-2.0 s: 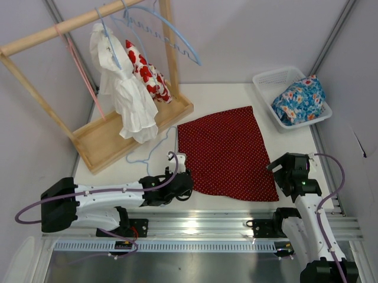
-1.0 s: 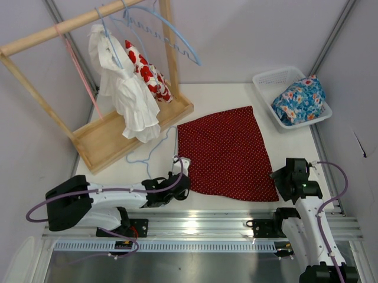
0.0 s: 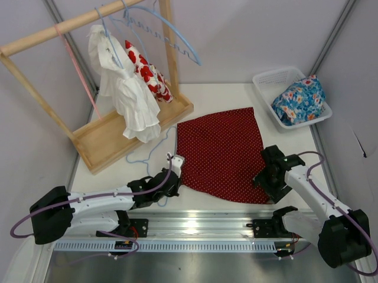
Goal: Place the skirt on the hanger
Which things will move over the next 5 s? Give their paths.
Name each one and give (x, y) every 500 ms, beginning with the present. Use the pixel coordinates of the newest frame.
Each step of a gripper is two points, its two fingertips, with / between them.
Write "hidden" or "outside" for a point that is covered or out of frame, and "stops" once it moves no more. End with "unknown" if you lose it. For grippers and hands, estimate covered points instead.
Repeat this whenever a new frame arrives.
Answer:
red polka-dot skirt: (224, 155) (223, 156) (223, 155) (224, 152) (227, 151) (228, 153) (226, 148) (224, 145) (224, 143) stops
robot's left gripper: (181, 182)/(181, 182) (180, 183)/(180, 183) (178, 183)/(178, 183) (178, 173)/(178, 173) (188, 185)/(188, 185) (187, 181)/(187, 181) (181, 161)/(181, 161) (179, 156)/(179, 156) (178, 150)/(178, 150) (168, 137)/(185, 139) (191, 153)/(200, 155)
robot's right gripper: (256, 188)/(268, 201) (260, 188)/(270, 202) (263, 196)/(263, 196) (271, 176)/(271, 176) (287, 165)/(287, 165) (279, 149)/(279, 149) (259, 117)/(259, 117) (249, 112)/(249, 112) (244, 107)/(244, 107) (234, 96)/(247, 102) (242, 113)/(245, 114)

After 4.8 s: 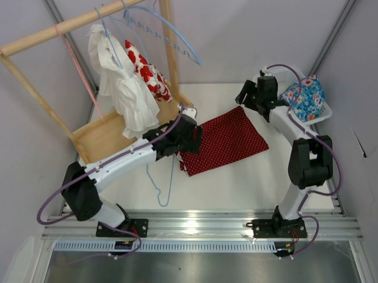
red polka-dot skirt: (224, 142) (224, 142) (228, 149) (235, 158) stops
light blue wire hanger: (159, 165) (159, 165) (159, 165) (159, 165) (159, 165) (159, 165) (159, 165) (161, 162) (164, 159) stops
robot's left gripper: (180, 142)/(197, 146) (194, 154)/(194, 154) (195, 154)/(195, 154) (207, 173)/(207, 173) (187, 157)/(204, 162) (155, 172)/(172, 168) (145, 178)/(157, 171) (151, 175)/(157, 171) (154, 169)/(154, 169) (154, 175)/(154, 175) (131, 185)/(143, 172)
robot's right gripper: (236, 100)/(248, 104) (244, 134)/(244, 134) (254, 153)/(254, 153) (271, 163)/(271, 163) (251, 150)/(255, 151) (232, 154)/(242, 155) (227, 160)/(237, 160) (208, 168)/(217, 166) (185, 174)/(194, 169) (169, 174)/(177, 168) (160, 183)/(168, 177)

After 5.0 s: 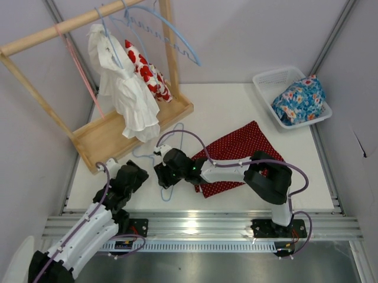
light blue wire hanger: (165, 160) (165, 160) (163, 160) (175, 164) (169, 166) (165, 167) (164, 167) (164, 171) (169, 176) (174, 179) (175, 178)
robot's left gripper: (132, 184)/(144, 172) (123, 190)/(134, 174) (123, 189)/(133, 173) (140, 177)/(149, 166) (149, 178)/(158, 169) (158, 178)/(163, 174) (160, 170)/(160, 170) (159, 167)/(159, 167) (168, 177)/(168, 177) (171, 177)/(171, 177) (173, 176)/(173, 176)
robot's right gripper: (160, 183)/(168, 177) (157, 180)/(164, 175) (158, 176)/(158, 176) (172, 181)/(172, 181) (168, 181)/(168, 181) (165, 182)/(165, 182) (163, 185)/(163, 185) (170, 171)/(177, 166) (204, 177)/(216, 172) (199, 184)/(214, 176) (196, 184)/(206, 178)

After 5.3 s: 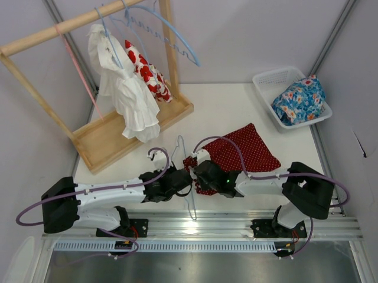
red polka-dot skirt: (232, 160) (227, 161) (222, 162) (218, 164) (218, 164) (218, 164) (217, 165) (217, 165) (217, 165) (213, 165) (210, 166)
light blue wire hanger: (177, 177) (180, 177) (180, 177) (180, 177) (181, 177) (181, 176) (178, 176) (182, 175) (187, 174) (196, 172) (199, 170)
robot's left gripper: (177, 175)/(177, 175) (180, 175)/(180, 175) (181, 174)/(181, 174) (180, 174)/(180, 174) (181, 173)/(181, 173) (182, 172)/(182, 172) (178, 172)/(178, 172) (180, 173)/(180, 173) (186, 170)/(186, 170) (195, 166)/(195, 166) (197, 165)/(197, 165)
robot's right gripper: (199, 180)/(200, 179) (194, 174)/(194, 173) (186, 178)/(187, 178) (183, 178)/(193, 174) (199, 164)/(208, 162) (188, 180)/(188, 180) (177, 183)/(177, 183) (190, 157)/(191, 157) (231, 168)/(231, 168) (230, 173)/(230, 173) (225, 176)/(225, 176)

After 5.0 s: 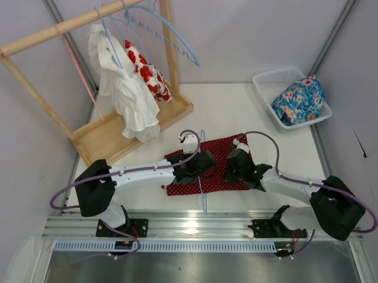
red polka-dot skirt: (210, 166) (209, 162) (202, 153) (195, 145) (189, 141) (187, 138) (184, 138) (186, 142) stops
light blue wire hanger: (200, 170) (200, 158) (194, 145) (188, 131) (184, 127) (182, 126) (179, 126) (182, 127) (186, 126) (188, 123) (188, 122)
robot's left gripper: (197, 165)/(197, 165) (200, 154)/(200, 154) (201, 139)/(201, 139) (189, 128)/(189, 128) (182, 123)/(182, 123) (181, 121)/(181, 121) (179, 120)/(179, 120) (181, 118)/(181, 118) (183, 115)/(183, 115) stops
robot's right gripper: (225, 175)/(225, 175) (229, 155)/(231, 155) (227, 155)/(231, 155) (216, 157)/(224, 156) (189, 155)/(199, 146) (171, 157)/(182, 147) (164, 153)/(177, 145) (172, 154)/(184, 147) (184, 153)/(197, 146) (189, 149)/(200, 143) (191, 144)/(197, 141)

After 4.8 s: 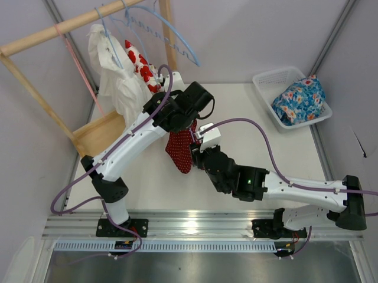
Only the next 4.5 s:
red polka-dot skirt: (185, 143) (188, 141) (190, 139) (189, 143) (191, 146) (190, 145) (188, 143) (190, 142) (197, 136) (195, 127)
light blue wire hanger: (188, 123) (188, 121) (188, 119) (190, 121) (194, 123) (193, 122) (191, 118) (191, 113) (198, 107) (196, 97)
robot's left gripper: (185, 114)/(185, 114) (186, 115)/(186, 115) (187, 117)/(187, 117) (188, 118)/(188, 118) (193, 120)/(193, 120) (192, 119)/(192, 119) (190, 117)/(190, 117) (186, 117)/(197, 113) (168, 110)/(191, 107) (113, 123)/(136, 126)
robot's right gripper: (191, 145)/(201, 141) (194, 142)/(195, 142) (198, 144)/(206, 141) (193, 148)/(209, 141) (192, 146)/(209, 140) (194, 146)/(205, 142) (200, 143)/(200, 143) (206, 140)/(206, 140) (212, 137)/(212, 137) (218, 124)/(218, 124)

